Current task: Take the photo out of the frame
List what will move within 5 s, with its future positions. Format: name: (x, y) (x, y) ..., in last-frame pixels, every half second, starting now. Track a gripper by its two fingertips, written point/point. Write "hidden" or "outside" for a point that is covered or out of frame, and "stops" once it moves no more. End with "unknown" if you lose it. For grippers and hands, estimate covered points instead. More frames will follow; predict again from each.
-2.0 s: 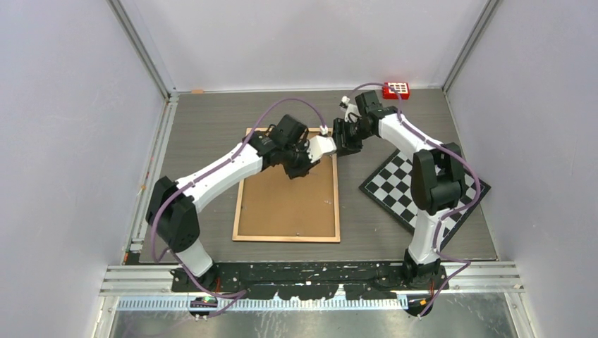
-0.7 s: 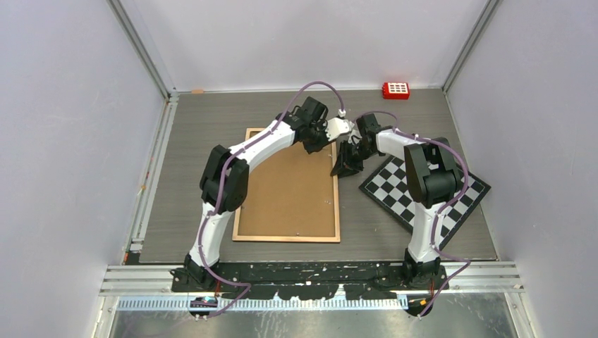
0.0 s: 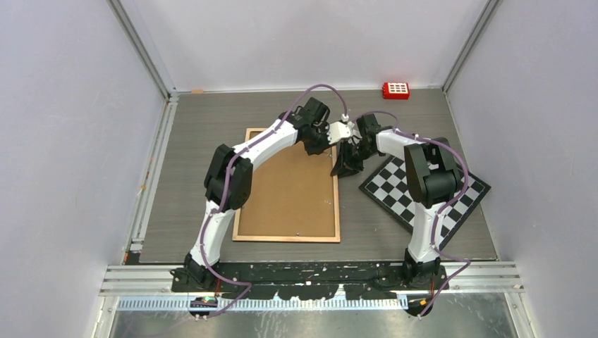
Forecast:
orange-handled screwdriver: hidden (322, 152) (322, 150) hidden (340, 144) (339, 144) (338, 144) (334, 144) hidden (304, 158) (308, 167)
robot's left gripper: (320, 149)/(321, 153) (319, 153)/(319, 157) (320, 148)/(320, 152) (324, 149)/(323, 153) (325, 150)/(323, 154) (322, 150)/(320, 154) (320, 149)/(317, 152) (313, 151)/(311, 155) (320, 150)/(319, 154) (308, 158)/(310, 161) (314, 165)/(316, 167)

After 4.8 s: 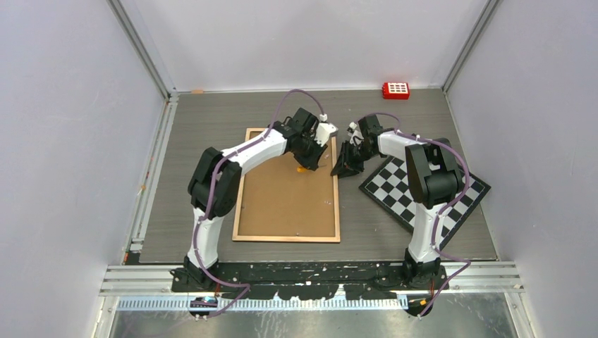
orange-handled screwdriver: (308, 167) (307, 166) (307, 165) (309, 165) (307, 163) (302, 159) (308, 154) (310, 154) (312, 155) (308, 144) (303, 132)
robot's left gripper: (313, 165)/(315, 168) (312, 164)/(315, 167) (309, 161)/(312, 163) (313, 164)/(316, 166) (309, 159)/(312, 162) (309, 158)/(311, 161) (309, 153)/(311, 156) (312, 155)/(313, 159) (312, 154)/(314, 159) (289, 141)/(299, 146) (293, 141)/(295, 134)
robot's right gripper: (332, 175)/(336, 177) (332, 175)/(336, 177) (332, 175)/(336, 177) (332, 175)/(336, 177) (332, 175)/(336, 177) (330, 170)/(339, 175) (322, 142)/(331, 149) (314, 152)/(317, 156) (315, 154)/(315, 155) (317, 141)/(317, 141) (310, 132)/(310, 132)

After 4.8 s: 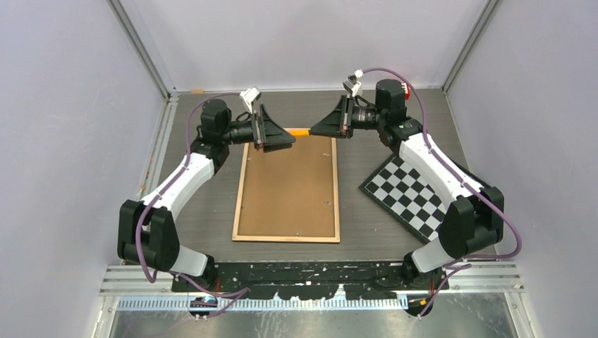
orange-handled screwdriver: (304, 133) (303, 132) (302, 131) (299, 134) (290, 138) (258, 156) hidden hidden hidden hidden hidden
robot's left gripper: (291, 145)/(295, 138) (298, 141)/(298, 136) (298, 137)/(298, 136) (298, 138)/(298, 135) (298, 138)/(298, 137) (259, 151)/(261, 151) (224, 193)/(227, 196) (230, 201)/(232, 205) (239, 197)/(240, 201) stops
robot's right gripper: (312, 132)/(312, 132) (307, 131)/(307, 132) (306, 132)/(306, 132) (304, 134)/(304, 135) (304, 137)/(305, 138) (325, 152)/(338, 154) (333, 187)/(349, 187) (332, 193)/(347, 193) (331, 192)/(341, 194) stops

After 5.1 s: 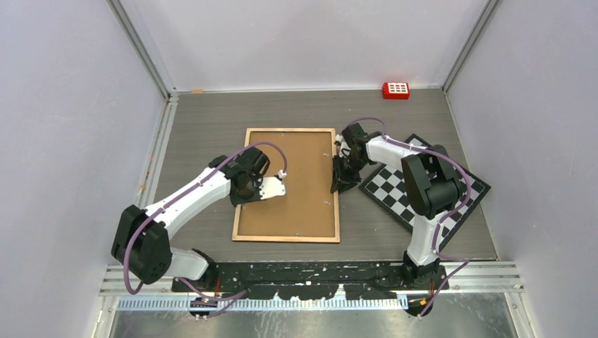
orange-handled screwdriver: hidden hidden hidden hidden (250, 207) hidden (238, 201) (239, 201) (240, 202) (243, 201) (250, 185)
robot's left gripper: (240, 197)/(241, 202) (241, 201)/(241, 205) (242, 204)/(242, 208) (246, 204)/(246, 209) (256, 207)/(256, 211) (244, 195)/(248, 197) (237, 199)/(241, 200) (237, 199)/(241, 199) (238, 200)/(242, 200) (243, 199)/(247, 199) (250, 192)/(254, 193)

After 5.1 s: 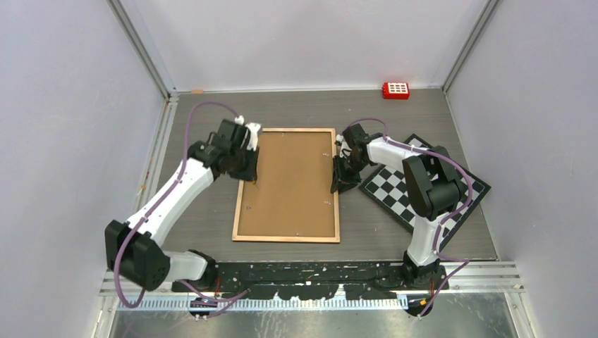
orange-handled screwdriver: (252, 178) (248, 144) (248, 142) (249, 141) (249, 143) (249, 146) stops
robot's left gripper: (251, 177)/(255, 178) (247, 141)/(251, 143) (249, 137)/(252, 139) (250, 140)/(253, 143) (249, 142)/(252, 144) (248, 145)/(251, 148) (248, 149)/(251, 152) (250, 150)/(252, 153) (252, 149)/(255, 151) (256, 147)/(259, 149) (261, 140)/(264, 142)
robot's right gripper: (332, 192)/(337, 192) (328, 187)/(340, 189) (327, 185)/(339, 186) (327, 186)/(339, 187) (328, 186)/(339, 187) (328, 186)/(339, 187) (328, 186)/(339, 187) (328, 186)/(338, 187) (327, 186)/(338, 188) (327, 186)/(338, 188) (324, 175)/(338, 175)

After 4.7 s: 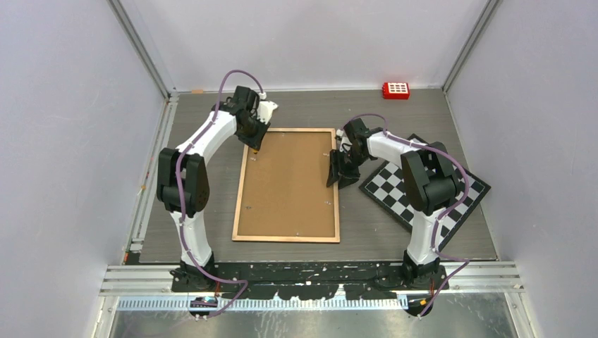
wooden picture frame: (289, 183) (289, 183) (289, 183) (289, 183) (288, 183) (286, 181) (284, 174) (274, 179) (265, 184) stops
orange-handled screwdriver: (256, 149) (248, 148) (245, 152) (246, 158) (244, 159) (240, 158) (236, 156) stops
robot's left gripper: (257, 146)/(260, 148) (255, 140)/(258, 141) (246, 149)/(249, 150) (246, 154)/(249, 155) (245, 155)/(248, 156) (239, 154)/(242, 155) (235, 151)/(238, 151) stops
robot's right gripper: (327, 186)/(338, 188) (317, 149)/(333, 145) (313, 140)/(330, 130) (310, 131)/(325, 120) (315, 134)/(321, 129) (325, 136)/(331, 132) (340, 146)/(348, 146) (336, 168)/(344, 170) (321, 191)/(341, 195) (309, 144)/(329, 145) (311, 147)/(324, 147)

